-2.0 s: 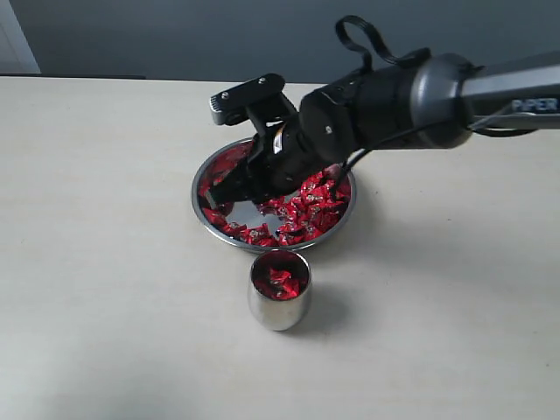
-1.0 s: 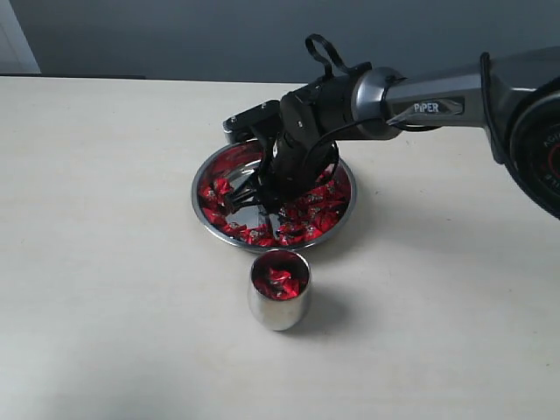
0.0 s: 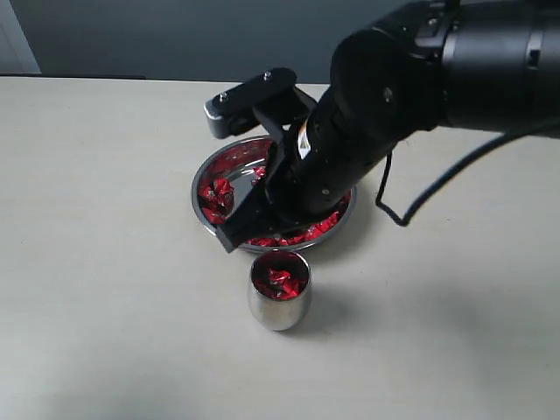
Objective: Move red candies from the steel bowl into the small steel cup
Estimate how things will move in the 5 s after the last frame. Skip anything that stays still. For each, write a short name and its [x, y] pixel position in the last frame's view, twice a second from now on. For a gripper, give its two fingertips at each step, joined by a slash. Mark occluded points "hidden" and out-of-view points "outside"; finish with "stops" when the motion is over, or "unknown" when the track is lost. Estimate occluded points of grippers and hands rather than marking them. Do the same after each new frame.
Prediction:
robot's right gripper: [258, 230]/[274, 220] [255, 281]/[279, 263] [247, 258]/[273, 238] [271, 186]/[295, 177] [245, 170]/[268, 163] [238, 180]/[260, 173] [258, 167]/[280, 161] [253, 167]/[275, 164] [260, 178]/[269, 177] [264, 167]/[264, 167] [252, 148]/[252, 147]

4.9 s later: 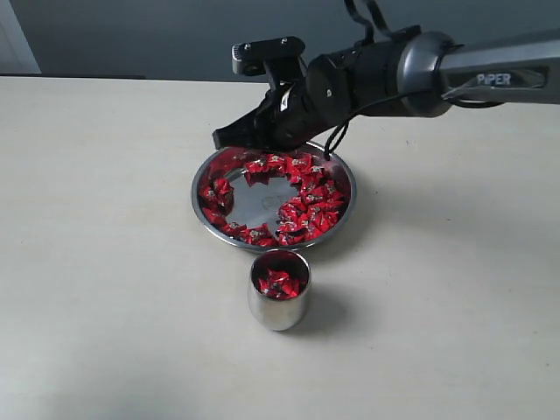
red wrapped candy: [256, 172] [256, 172] [256, 174] hidden hidden hidden hidden hidden [291, 289] stops
robot's right gripper: [253, 144]/[253, 144] [230, 156]/[252, 151] [239, 179]/[260, 174] [251, 174]/[251, 174] [229, 162]/[229, 161] [276, 193]/[277, 192] [289, 258]/[290, 257] [273, 283]/[287, 275] [244, 200]/[267, 191] [250, 144]/[270, 139] [255, 169]/[272, 162]

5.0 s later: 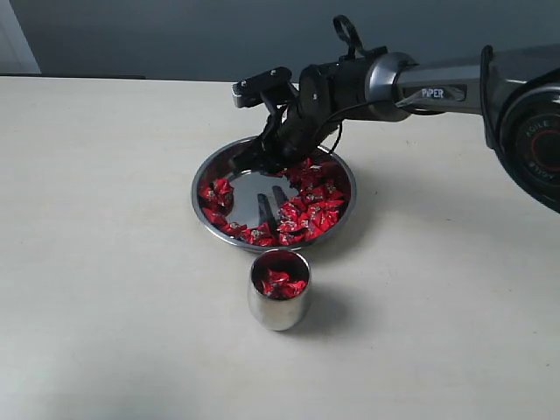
robot's right gripper: [255, 169]/[272, 162] [264, 177]/[280, 169] [271, 172]/[271, 172] [260, 146]/[261, 146] [249, 169]/[273, 163] [248, 168]/[272, 163] [257, 166]/[263, 165] [264, 170]/[270, 169] [278, 192]/[284, 189] [266, 254]/[272, 249] [269, 273]/[275, 269]

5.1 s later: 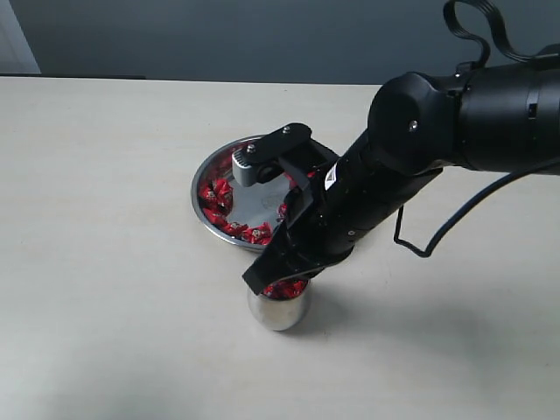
red wrapped candy: [224, 200] [224, 200] [224, 200] [224, 200] [224, 200] [224, 200] [224, 200] hidden [235, 190] stops
robot's right gripper: [267, 274]/[276, 267] [263, 280]/[281, 265] [252, 234]/[270, 219] [218, 154]/[238, 145] [186, 180]/[221, 166] [214, 187]/[242, 180] [216, 203]/[244, 196] [216, 199]/[243, 194] [225, 190]/[225, 190] [224, 156]/[228, 154] [213, 183]/[239, 174]

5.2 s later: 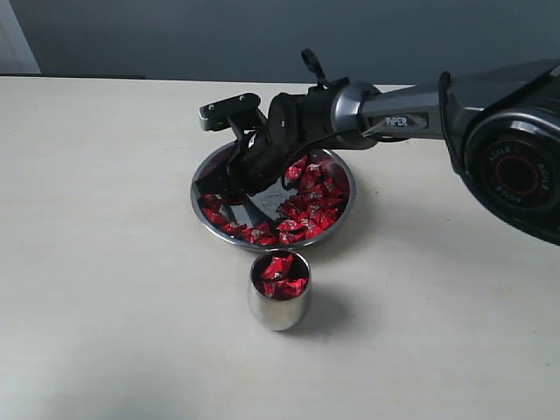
red wrapped candy: [235, 193] [227, 182] hidden hidden hidden [290, 287] stops
robot's right gripper: [218, 193]/[237, 186] [219, 182]/[231, 178] [256, 197]/[270, 191] [257, 259]/[271, 251] [261, 279]/[275, 270] [250, 283]/[284, 261] [205, 184]/[240, 168] [201, 151]/[235, 147] [204, 172]/[235, 173] [206, 177]/[237, 180] [223, 183]/[226, 184]

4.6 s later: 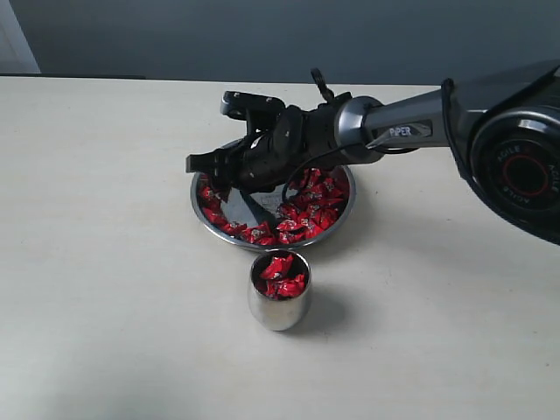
red wrapped candy: [222, 191] hidden hidden hidden hidden hidden hidden [291, 272] stops
robot's right gripper: [207, 180]/[238, 183] [224, 183]/[225, 183] [247, 160]/[247, 160] [304, 225]/[304, 225] [273, 259]/[274, 259] [279, 279]/[279, 278] [272, 278]/[290, 268] [264, 182]/[284, 175] [282, 154]/[299, 150] [258, 159]/[285, 148] [276, 164]/[303, 156]

